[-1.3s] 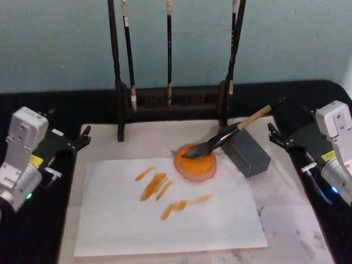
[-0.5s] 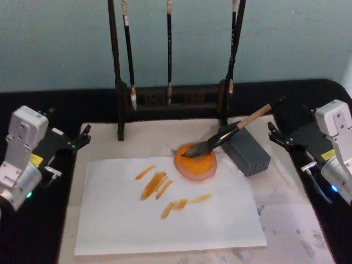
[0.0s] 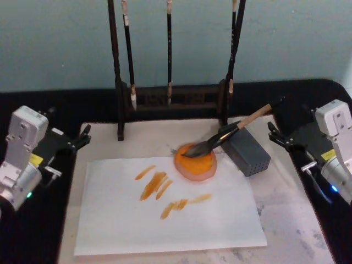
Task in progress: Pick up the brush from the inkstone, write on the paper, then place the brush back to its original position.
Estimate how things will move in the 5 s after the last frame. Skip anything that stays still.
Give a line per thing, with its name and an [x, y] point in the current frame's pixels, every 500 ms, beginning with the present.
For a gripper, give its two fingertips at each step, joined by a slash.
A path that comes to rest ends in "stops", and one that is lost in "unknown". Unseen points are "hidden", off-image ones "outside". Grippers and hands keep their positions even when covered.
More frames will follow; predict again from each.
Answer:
robot's right gripper: [270, 122]/[301, 104] [270, 122]/[301, 104] [270, 122]/[301, 104] [265, 121]/[297, 107] [276, 128]/[306, 125] [286, 115]/[312, 118] [286, 106]/[310, 111] [279, 102]/[301, 109] [270, 101]/[289, 111] [266, 102]/[283, 115] [262, 99]/[277, 112]

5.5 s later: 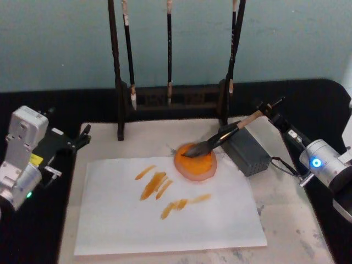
large calligraphy brush with wooden handle: [230, 130] [230, 130] [230, 130] [230, 130] [230, 131] [230, 133] [227, 126] [226, 120] [226, 119] [223, 125] [220, 137]
robot's right gripper: [256, 99]/[271, 111] [252, 99]/[266, 111] [251, 98]/[266, 110] [253, 99]/[264, 109] [257, 103]/[261, 107] [257, 103]/[260, 105] [250, 92]/[253, 93] [243, 83]/[246, 84] [239, 80]/[243, 78] [228, 91]/[232, 87] [225, 99]/[229, 95]

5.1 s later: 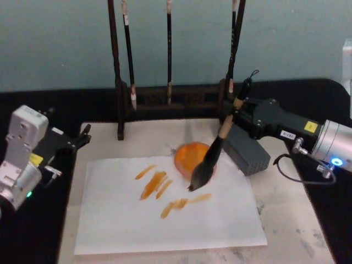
large calligraphy brush with wooden handle: [219, 140] [208, 156] [201, 162] [205, 164] [216, 156] [214, 150] [198, 153] [191, 166] [199, 163] [208, 154] [212, 143]
robot's right gripper: [224, 102]/[227, 98] [207, 120]/[210, 116] [201, 127]/[204, 124] [207, 129]/[210, 125] [216, 121]/[220, 117] [214, 114]/[217, 110] [198, 116]/[201, 112] [191, 129]/[194, 125] [198, 130]/[202, 125] [209, 119]/[212, 115] [211, 112]/[214, 108]

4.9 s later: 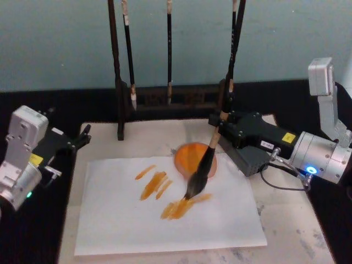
large calligraphy brush with wooden handle: [211, 148] [214, 122] [220, 119] [226, 115] [233, 112] [233, 113] [236, 108] [231, 119] [228, 130] [229, 136] [228, 135]
robot's right gripper: [211, 114]/[215, 111] [224, 84]/[228, 81] [246, 69]/[250, 68] [253, 72]/[257, 72] [253, 72]/[257, 73] [253, 72]/[257, 73] [264, 69]/[266, 72] [261, 87]/[263, 90] [256, 102]/[257, 106] [256, 108]/[258, 111] [256, 107]/[258, 111]

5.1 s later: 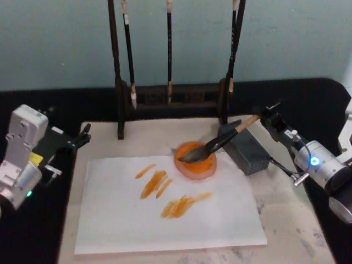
robot's right gripper: [257, 107]/[258, 111] [257, 111]/[259, 114] [257, 112]/[258, 116] [257, 112]/[258, 116] [255, 109]/[259, 118] [255, 104]/[263, 122] [267, 105]/[278, 124] [261, 102]/[287, 109] [250, 89]/[281, 86] [246, 90]/[277, 87] [246, 90]/[277, 87]

